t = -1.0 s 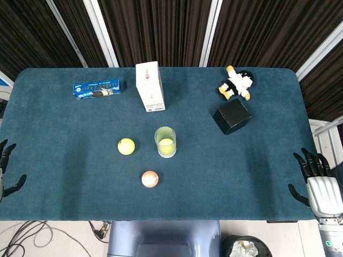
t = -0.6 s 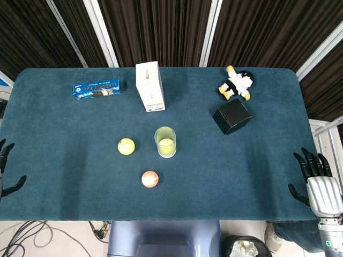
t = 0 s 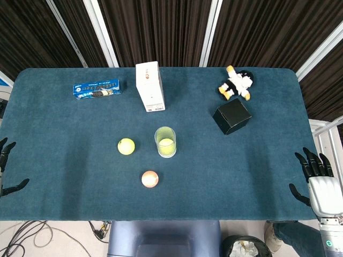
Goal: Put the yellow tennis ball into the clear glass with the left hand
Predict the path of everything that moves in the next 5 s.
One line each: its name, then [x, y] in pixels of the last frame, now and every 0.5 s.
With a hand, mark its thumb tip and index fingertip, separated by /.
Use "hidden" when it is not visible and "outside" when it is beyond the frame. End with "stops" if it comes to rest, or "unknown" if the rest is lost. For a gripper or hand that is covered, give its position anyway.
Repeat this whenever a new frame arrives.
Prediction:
yellow tennis ball: [126, 146] [126, 146] [126, 146] [126, 146] [126, 146] [126, 146] [128, 144] [139, 139] [156, 136] [165, 136] [166, 139]
left robot hand: [28, 179]/[16, 142] [59, 168]/[59, 132] [97, 160]/[107, 129] [115, 158]/[130, 130] [122, 157]/[135, 134] [123, 156]/[135, 136] [126, 153]/[137, 134] [137, 149]/[147, 129] [154, 146]/[165, 125] [161, 148]/[172, 124] [160, 148]/[172, 122]
right robot hand: [290, 184]/[295, 153] [291, 184]/[296, 152] [292, 184]/[297, 152] [293, 184]/[299, 152] [295, 184]/[301, 152] [296, 184]/[301, 153] [296, 184]/[302, 153] [296, 184]/[303, 152] [298, 183]/[305, 152] stops

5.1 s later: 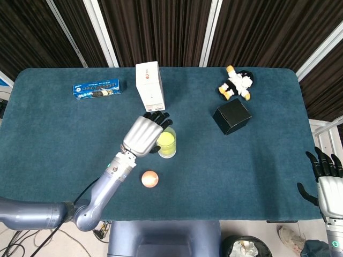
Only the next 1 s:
left robot hand: [160, 147]/[172, 122] [107, 150]/[115, 119] [57, 169]/[61, 138]

